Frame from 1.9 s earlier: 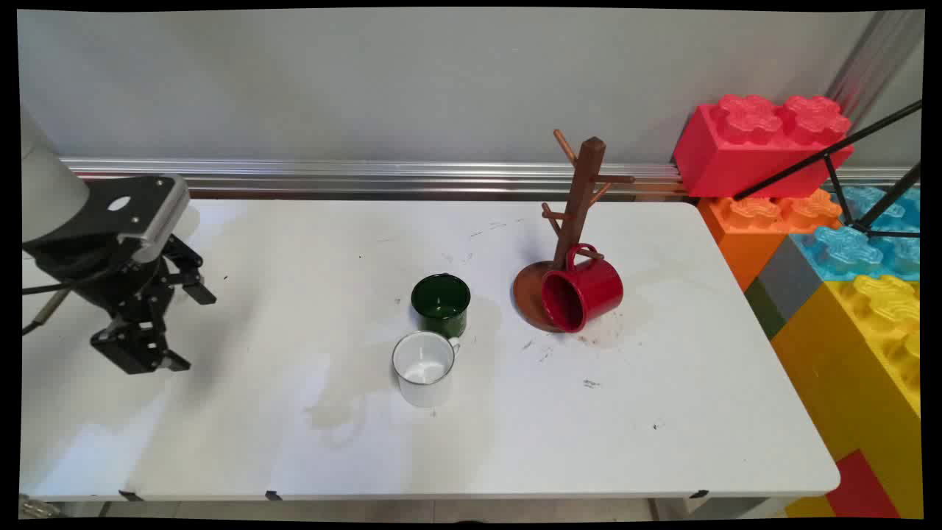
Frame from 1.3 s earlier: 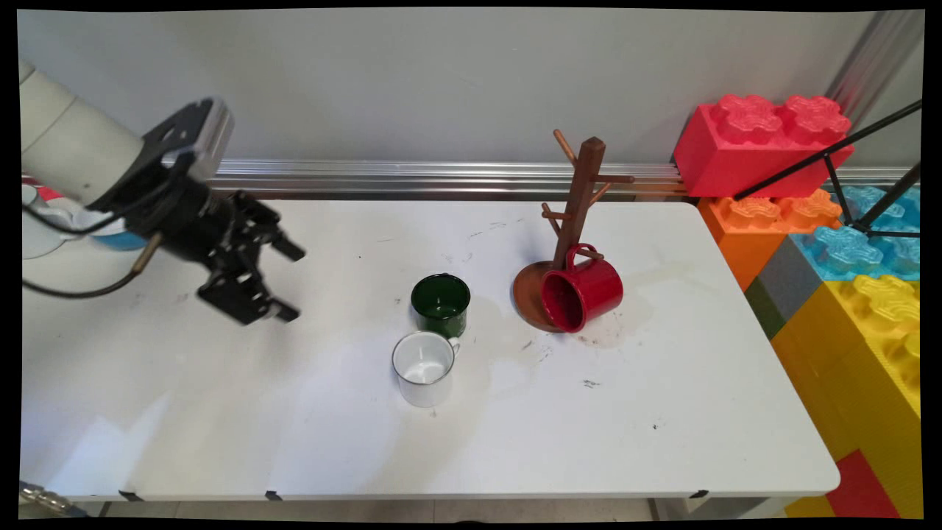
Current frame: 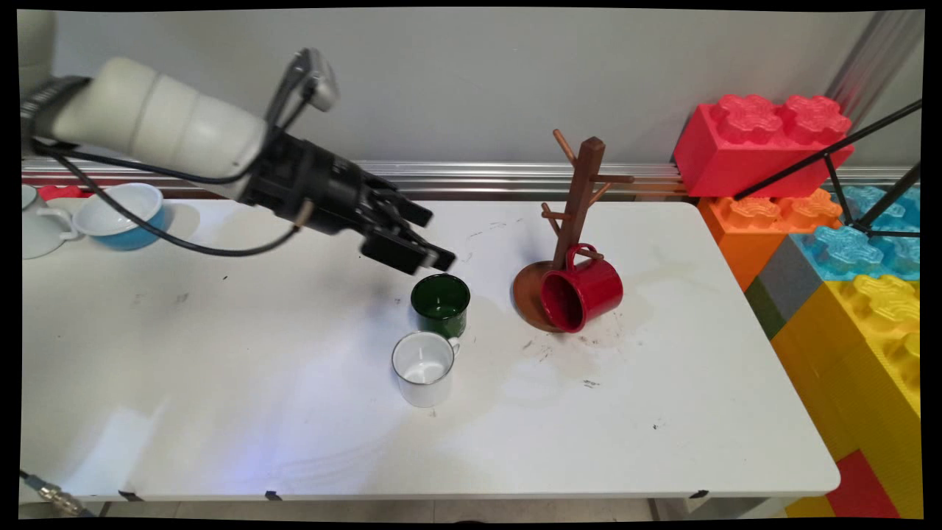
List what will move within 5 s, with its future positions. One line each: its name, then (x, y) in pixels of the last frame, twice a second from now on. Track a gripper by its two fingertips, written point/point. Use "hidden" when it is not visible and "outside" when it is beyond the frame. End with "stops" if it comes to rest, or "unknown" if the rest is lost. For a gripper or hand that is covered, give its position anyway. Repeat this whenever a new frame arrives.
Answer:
black robot gripper: (452, 262)/(430, 218) (505, 281)/(474, 243) (531, 305)/(495, 271) (549, 317)/(511, 283) (565, 321)/(526, 289) (578, 322)/(541, 291) (588, 327)/(552, 295) (597, 327)/(562, 296) (602, 325)/(566, 294) (607, 323)/(571, 292) (615, 319)/(578, 288)

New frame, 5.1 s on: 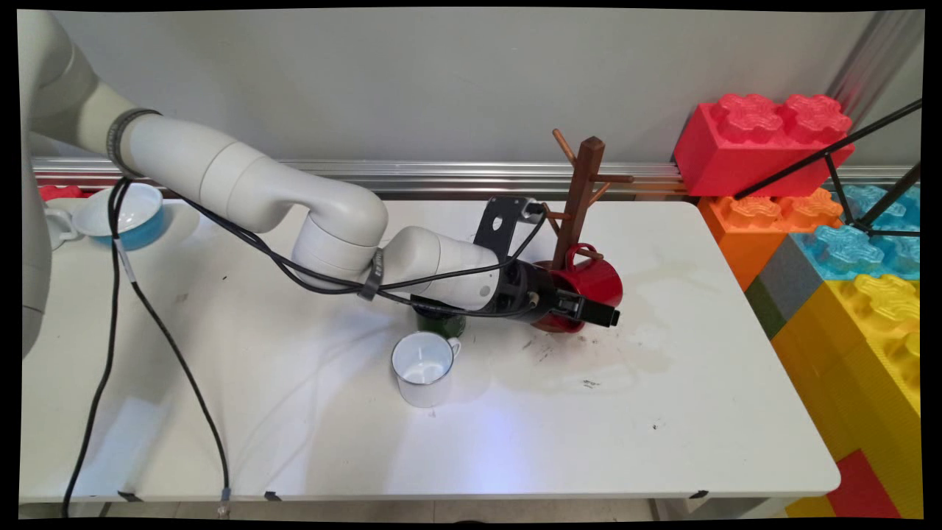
red mug: (583, 293) (583, 293) (584, 292) (589, 292) (594, 296) (610, 299) (636, 319) (634, 328) (626, 328) (605, 334) (568, 328)
black robot gripper: (617, 318)/(580, 287) (621, 312)/(586, 283) (601, 303)/(592, 296) (598, 306)/(592, 300) (605, 306)/(598, 300) (624, 307)/(617, 301) (650, 315)/(642, 309) (650, 325)/(643, 319) (640, 328)/(634, 322) (619, 337)/(614, 331) (583, 333)/(578, 327)

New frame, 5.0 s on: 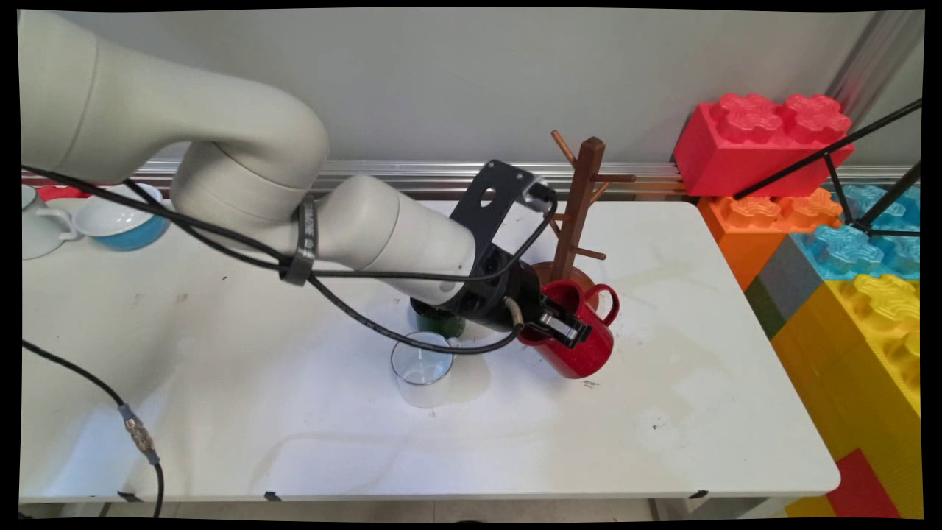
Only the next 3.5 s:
red mug: (568, 328) (580, 328) (578, 333) (568, 341) (554, 348) (532, 356) (522, 360) (518, 362)
black robot gripper: (583, 333)/(578, 327) (597, 334)/(592, 328) (587, 344)/(583, 338) (564, 360)/(563, 353) (541, 374)/(542, 367) (520, 383)/(521, 376) (511, 386)/(512, 379) (508, 387)/(509, 380)

